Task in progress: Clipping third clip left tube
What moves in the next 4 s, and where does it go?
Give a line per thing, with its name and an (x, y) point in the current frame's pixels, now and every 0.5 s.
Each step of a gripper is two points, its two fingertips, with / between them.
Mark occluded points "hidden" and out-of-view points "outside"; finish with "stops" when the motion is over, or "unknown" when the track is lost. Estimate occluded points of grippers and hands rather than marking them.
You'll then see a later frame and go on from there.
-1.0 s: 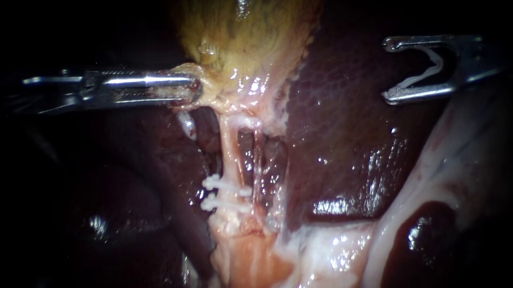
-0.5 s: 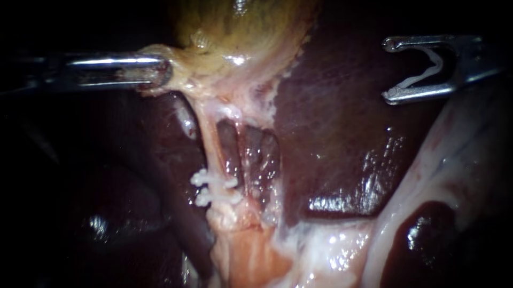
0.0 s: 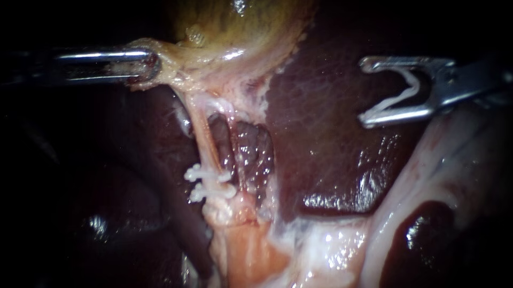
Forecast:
white plastic clip: (394, 92) (311, 151) (260, 169) (233, 161) (207, 154) (194, 146) (192, 143) (190, 140) (187, 134)
right gripper: (362, 64)/(361, 120) (279, 125)/(277, 180) (233, 146)/(227, 196) (208, 140)/(199, 187) (180, 134)/(170, 180) (166, 124)/(154, 171) (163, 123)/(152, 164) (159, 126)/(152, 153) (154, 129)/(151, 138)

